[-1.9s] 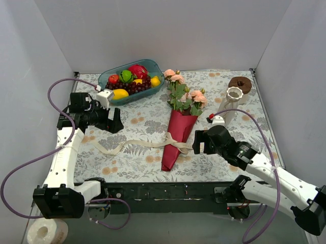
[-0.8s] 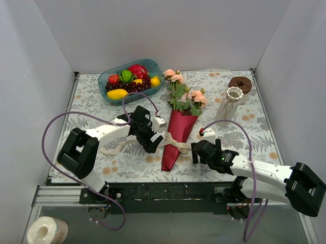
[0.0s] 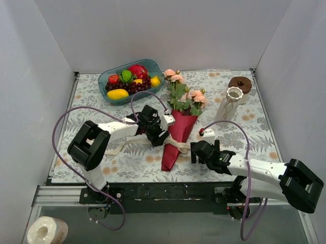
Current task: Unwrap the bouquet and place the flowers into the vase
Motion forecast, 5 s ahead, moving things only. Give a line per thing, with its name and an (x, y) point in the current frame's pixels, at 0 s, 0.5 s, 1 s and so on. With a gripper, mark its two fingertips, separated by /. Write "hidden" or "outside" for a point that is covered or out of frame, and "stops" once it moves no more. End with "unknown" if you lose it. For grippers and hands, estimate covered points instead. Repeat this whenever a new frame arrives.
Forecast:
cream ribbon: (150, 144) (149, 144) (148, 143) (149, 141) (151, 138) (152, 136) (155, 138) (158, 140) stops
robot's left gripper: (157, 135)/(162, 144) (157, 139)/(157, 140) (156, 139)/(156, 139) (152, 136)/(152, 137) (151, 137)/(151, 137) (136, 112)/(137, 112) (97, 111)/(115, 116) (145, 110)/(157, 120) (157, 120)/(167, 127) (169, 110)/(176, 117) (173, 111)/(176, 119)
robot's right gripper: (194, 155)/(210, 153) (186, 149)/(202, 146) (182, 147)/(196, 142) (180, 148)/(185, 145) (190, 144)/(190, 144) (219, 127)/(219, 127) (237, 131)/(256, 138) (228, 121)/(248, 125) (215, 128)/(230, 128) (210, 126)/(224, 125) (207, 125)/(221, 123)

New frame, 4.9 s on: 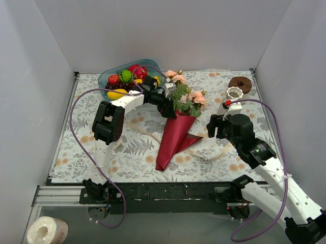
robot's left gripper: (173, 110)/(177, 118) (166, 112)/(171, 120) (164, 109)/(168, 116) (170, 112)/(172, 120) (170, 115)/(172, 122) (167, 107)/(172, 115) (170, 116)/(173, 123) (170, 119)/(172, 126) (171, 121)/(172, 125) (173, 117)/(173, 120) (172, 119)/(172, 124)

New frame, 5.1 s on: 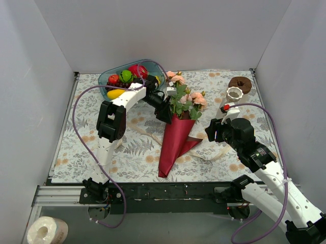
robot's left gripper: (172, 119)/(172, 124) (170, 125)/(170, 129) (171, 123)/(171, 127) (171, 123)/(170, 123) (170, 124)/(170, 124) (171, 126)/(171, 126) (177, 116)/(177, 116) (172, 117)/(171, 121) (170, 124)/(170, 127) (172, 130)/(172, 132) (173, 130)/(173, 130)

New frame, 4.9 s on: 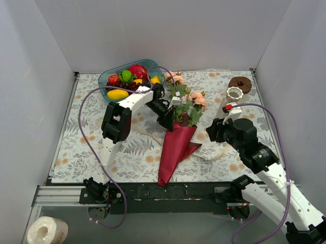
red wrapping paper: (177, 148) (180, 138) (186, 136) (187, 135) (187, 135) (187, 135) (187, 135) (190, 136) (198, 141) (206, 146) (206, 146)
robot's left gripper: (173, 131)/(173, 132) (178, 117)/(178, 117) (185, 108)/(191, 117) (169, 113)/(176, 120) (175, 114)/(177, 121) (175, 118)/(176, 123) (175, 124)/(175, 124) (184, 116)/(184, 117) (204, 112)/(206, 120) (185, 104)/(193, 113) (196, 111)/(199, 123)
robot's right gripper: (207, 128)/(215, 126) (207, 129)/(216, 126) (207, 128)/(216, 126) (207, 130)/(218, 127) (207, 130)/(218, 128) (206, 131)/(216, 128) (206, 130)/(216, 127) (207, 129)/(217, 127) (212, 126)/(223, 124) (213, 125)/(225, 123) (215, 127)/(226, 125)

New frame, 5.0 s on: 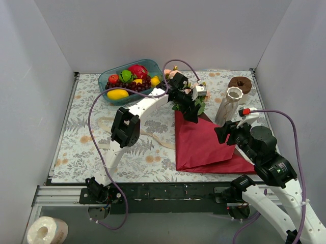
red wrapping paper: (206, 146) (206, 146) (206, 148) (206, 149) (206, 149) (206, 149) (206, 149) (206, 149) (206, 149) (204, 149) (196, 149)
robot's left gripper: (195, 111)/(198, 123) (197, 112)/(199, 123) (195, 121)/(196, 124) (196, 116)/(196, 117) (179, 107)/(180, 107) (168, 105)/(169, 105) (168, 105)/(168, 106) (168, 106)/(168, 107) (163, 104)/(165, 105) (145, 95)/(151, 97) (121, 97)/(130, 99)
robot's right gripper: (215, 127)/(226, 125) (213, 129)/(224, 126) (213, 129)/(223, 127) (213, 129)/(223, 127) (217, 131)/(236, 134) (223, 143)/(239, 153) (221, 142)/(232, 149) (223, 140)/(223, 140) (214, 133)/(214, 133) (188, 124)/(188, 124) (145, 140)/(145, 140)

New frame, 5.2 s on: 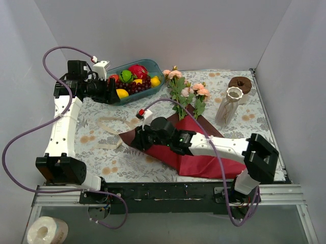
red wrapping paper: (191, 149) (191, 149) (191, 149) (191, 149) (191, 149) (189, 149) (185, 148) (180, 148) (175, 151) (170, 157) (165, 163)
robot's left gripper: (111, 98)/(120, 100) (109, 91)/(121, 93) (161, 113)/(169, 117) (170, 124)/(177, 127) (175, 126)/(180, 128) (177, 127)/(177, 128) (174, 126)/(174, 127) (159, 145)/(158, 146) (144, 164)/(139, 174) (153, 127)/(151, 147) (149, 106)/(160, 115)
robot's right gripper: (130, 144)/(133, 141) (129, 137)/(140, 126) (187, 119)/(201, 109) (200, 127)/(213, 121) (201, 129)/(213, 124) (201, 129)/(213, 125) (205, 128)/(217, 124) (208, 121)/(221, 117) (181, 131)/(193, 127) (173, 152)/(182, 147) (180, 135)/(198, 134)

